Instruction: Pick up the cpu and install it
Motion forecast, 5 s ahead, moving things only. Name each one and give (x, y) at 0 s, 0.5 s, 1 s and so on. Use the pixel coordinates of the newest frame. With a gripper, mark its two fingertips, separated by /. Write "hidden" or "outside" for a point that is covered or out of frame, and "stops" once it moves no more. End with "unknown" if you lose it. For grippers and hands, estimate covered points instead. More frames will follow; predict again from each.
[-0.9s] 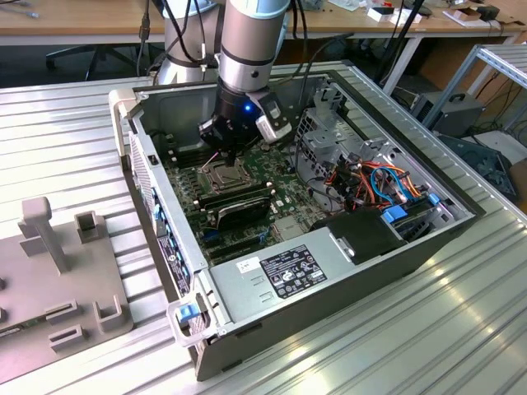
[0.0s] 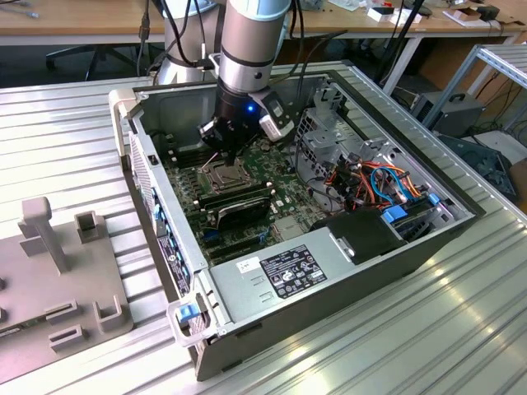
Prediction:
gripper: (229, 162)/(229, 162) (228, 160)/(228, 160) (225, 160)/(224, 160) (220, 161)/(220, 161) (220, 160)/(220, 160) (219, 158)/(218, 158) (217, 156)/(217, 156) (215, 155)/(215, 155) (213, 152)/(212, 152) stops

